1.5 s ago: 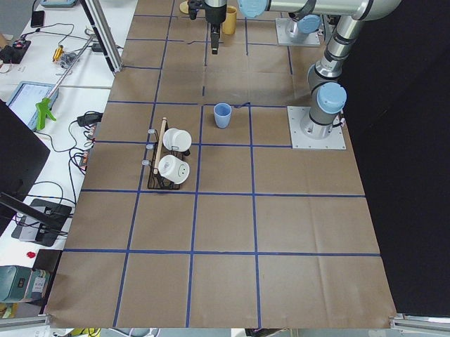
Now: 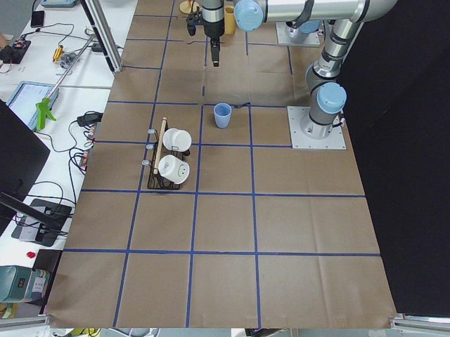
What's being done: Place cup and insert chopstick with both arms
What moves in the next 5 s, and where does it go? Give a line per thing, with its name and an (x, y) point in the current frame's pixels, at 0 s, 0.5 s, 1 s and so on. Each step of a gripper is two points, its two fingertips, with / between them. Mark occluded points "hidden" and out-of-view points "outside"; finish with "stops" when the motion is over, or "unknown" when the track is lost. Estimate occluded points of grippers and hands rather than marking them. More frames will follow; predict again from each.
light blue cup: (222, 116) (222, 116) (222, 116) (222, 116) (221, 113) (214, 102) (209, 91) (208, 79) (206, 67) stops
right gripper: (216, 67)/(216, 62) (218, 97)/(218, 93) (219, 104)/(219, 100) (221, 110)/(221, 106) (221, 112)/(221, 108) (214, 99)/(214, 96) (210, 86)/(210, 84) (209, 74)/(209, 71) (208, 62)/(208, 59) (203, 50)/(203, 47) (205, 48)/(205, 45)

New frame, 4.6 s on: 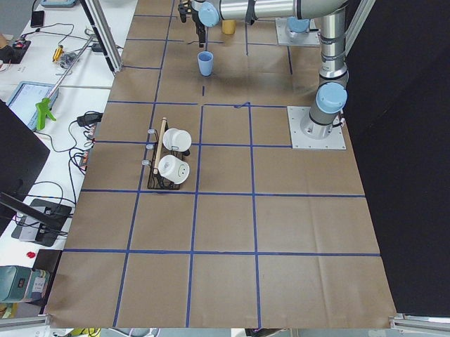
pink chopstick: hidden hidden hidden hidden (201, 22) (190, 36) (193, 45) (196, 52) stops
right gripper: (202, 47)/(202, 44) (206, 48)/(206, 45) (211, 50)/(211, 46) (214, 52)/(214, 49) (217, 55)/(217, 52) stops
left gripper: outside outside outside outside (189, 8)/(189, 6) (176, 23)/(176, 21) (178, 32)/(178, 29) (180, 38)/(180, 34) (184, 20)/(184, 17) outside outside

